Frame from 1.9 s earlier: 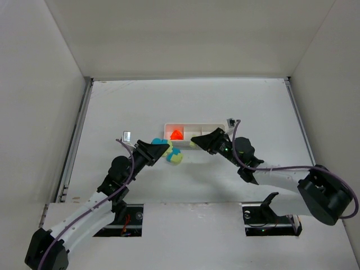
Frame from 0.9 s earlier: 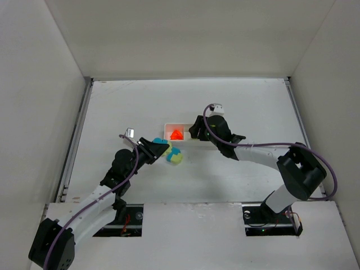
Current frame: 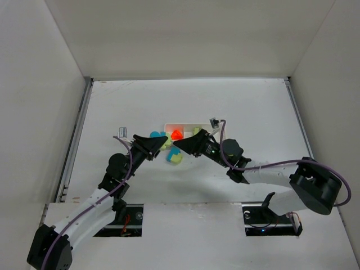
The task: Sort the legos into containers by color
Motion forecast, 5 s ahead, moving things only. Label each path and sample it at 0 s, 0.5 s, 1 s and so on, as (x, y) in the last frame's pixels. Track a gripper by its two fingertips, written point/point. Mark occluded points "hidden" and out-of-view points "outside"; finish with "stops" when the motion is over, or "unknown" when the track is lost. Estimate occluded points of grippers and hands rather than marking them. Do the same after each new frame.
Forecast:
lime green lego brick: (168, 138) (169, 139) (169, 139) (169, 139) (170, 139) (179, 136) (190, 127) (193, 127) (190, 132) stops
robot's right gripper: (174, 142)/(178, 143) (170, 143)/(171, 144) (168, 143)/(169, 145) (169, 144)/(169, 145) (170, 144)/(171, 145) (175, 144)/(175, 146) (191, 132)/(193, 133) (191, 131)/(196, 132) (188, 130)/(198, 131) (168, 146)/(174, 146) (163, 147)/(166, 147)

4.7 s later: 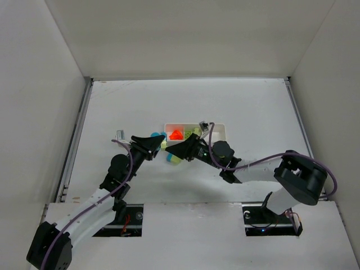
small lime green lego: (164, 145) (165, 144) (174, 142) (188, 130) stops
small blue lego: (164, 136) (165, 136) (163, 137) (162, 138) (167, 142) (170, 144) (173, 143) (173, 144) (173, 143) (175, 144) (184, 143)
blue rounded lego: (156, 140) (157, 140) (156, 142) (156, 142) (160, 145) (163, 147) (166, 146) (167, 147) (167, 147) (169, 146) (170, 145)
robot's left gripper: (163, 138)/(163, 135) (164, 139)/(164, 136) (163, 140)/(163, 137) (162, 141)/(162, 138) (165, 145)/(167, 143) (169, 147)/(170, 144) (173, 146)/(174, 144) (174, 146)/(175, 145) (174, 146)/(174, 144) (172, 145)/(173, 142) (171, 144)/(172, 143)
robot's right gripper: (166, 148)/(169, 149) (162, 148)/(163, 148) (173, 145)/(174, 146) (186, 132)/(189, 133) (188, 132)/(194, 133) (188, 128)/(198, 129) (176, 139)/(181, 140) (174, 141)/(176, 141) (173, 140)/(174, 141) (175, 139)/(176, 140) (180, 139)/(180, 139)

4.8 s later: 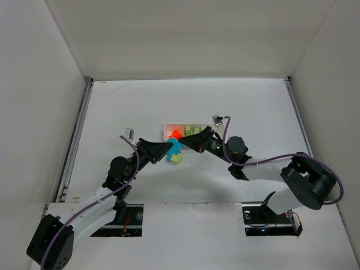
small blue lego: (179, 144) (193, 142) (211, 129) (216, 135) (219, 138) stops
blue rounded lego: (172, 146) (165, 143) (173, 142) (188, 139) (207, 132) (214, 131) (213, 134) stops
robot's left gripper: (171, 144)/(172, 142) (165, 141)/(166, 139) (170, 141)/(172, 140) (184, 138)/(188, 138) (203, 129)/(209, 130) (212, 128)/(218, 130) (207, 127)/(218, 130) (191, 125)/(201, 126) (158, 146)/(167, 144) (151, 151)/(160, 147) (154, 159)/(164, 153)
robot's right gripper: (179, 138)/(180, 139) (192, 136)/(193, 137) (213, 122)/(217, 123) (213, 129)/(221, 131) (232, 124)/(235, 125) (236, 128)/(240, 130) (235, 126)/(241, 130) (223, 131)/(226, 132) (178, 155)/(191, 150) (171, 162)/(185, 152) (171, 162)/(181, 153)

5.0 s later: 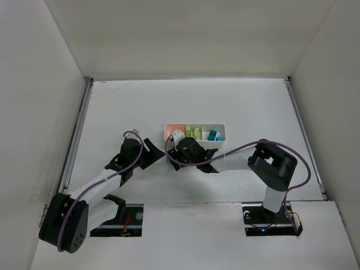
lime green curved lego: hidden hidden hidden (172, 165) (169, 163) (168, 160) (166, 149) (167, 147) (168, 146) (173, 146) (186, 137)
small lime green lego: hidden hidden hidden (169, 165) (166, 164) (165, 161) (162, 150) (163, 149) stops
blue square lego: hidden hidden hidden (169, 159) hidden (166, 154) (162, 142) (163, 140) (163, 140) (165, 140) (161, 139)
long blue lego: (170, 156) (170, 157) (168, 159) (166, 162) (163, 161) (161, 157) (158, 147) (159, 145) (159, 145) (161, 146) (158, 146)
robot's left gripper: (154, 159)/(164, 153) (158, 163)/(166, 155) (163, 160)/(169, 153) (166, 159)/(169, 154) (168, 158)/(171, 154) (166, 154)/(168, 150) (162, 144)/(163, 140) (163, 141)/(164, 138) (163, 140)/(164, 137) (164, 141)/(165, 138) (160, 141)/(160, 137)
robot's right gripper: (171, 162)/(181, 153) (172, 163)/(180, 155) (168, 166)/(175, 158) (168, 169)/(175, 161) (166, 167)/(172, 159) (167, 170)/(177, 157) (172, 151)/(181, 147) (166, 148)/(170, 150) (168, 145)/(170, 147) (171, 145)/(172, 146) (187, 136)/(188, 137)

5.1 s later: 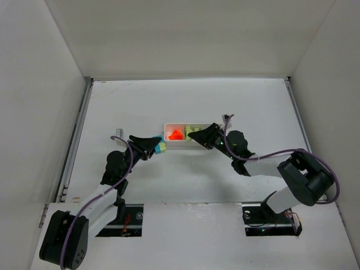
small lime green lego: (163, 147) (164, 148) (166, 148) (168, 148) (169, 147) (175, 144) (187, 134) (191, 135) stops
blue square lego: (160, 138) (161, 140) (164, 140) (167, 140) (167, 140) (167, 140) (165, 140) (166, 140) (169, 142) (173, 146) (176, 152)
long blue lego: (157, 145) (158, 146) (160, 146) (163, 146) (164, 146) (164, 146) (162, 145) (163, 146) (165, 148) (168, 152) (171, 158)
robot's left gripper: (160, 141)/(160, 137) (160, 142)/(161, 139) (163, 142)/(164, 139) (166, 142)/(167, 139) (167, 141)/(167, 139) (165, 141)/(166, 138) (163, 140)/(164, 137) (164, 141)/(165, 138) (167, 143)/(168, 140) (173, 147)/(173, 145) (176, 155)/(175, 150)
robot's right gripper: (189, 134)/(191, 135) (194, 129)/(200, 130) (187, 131)/(198, 132) (170, 147)/(176, 148) (167, 150)/(169, 151) (176, 146)/(178, 147) (188, 136)/(192, 137) (191, 132)/(200, 134) (187, 131)/(195, 131) (182, 146)/(186, 141) (182, 160)/(188, 147)

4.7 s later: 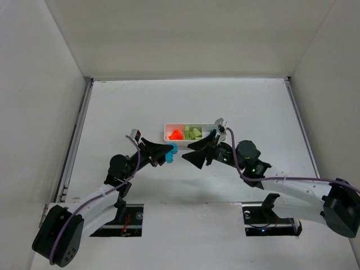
blue square lego: (174, 148) (178, 155) (180, 159) (181, 161) (180, 158) (180, 156) (193, 143) (206, 131) hidden hidden (206, 133)
long blue lego: (169, 154) (172, 161) (174, 166) (174, 167) (174, 164) (175, 161) (173, 158) (171, 155) (181, 158) (183, 157) (192, 149)
robot's left gripper: (174, 149)/(173, 146) (178, 158)/(177, 154) (181, 164)/(180, 159) (181, 166)/(181, 160) (177, 162)/(176, 155) (178, 162)/(177, 157) (172, 156)/(171, 152) (170, 154)/(170, 151) (183, 158)/(184, 155) (184, 157)/(185, 154) (188, 152)/(190, 149)
robot's right gripper: (182, 155)/(187, 146) (180, 162)/(186, 149) (177, 168)/(180, 157) (177, 167)/(179, 161) (179, 161)/(182, 156) (179, 161)/(182, 155) (182, 156)/(185, 151) (200, 134)/(205, 132) (203, 130)/(208, 129) (203, 128)/(212, 127) (211, 123)/(219, 123)

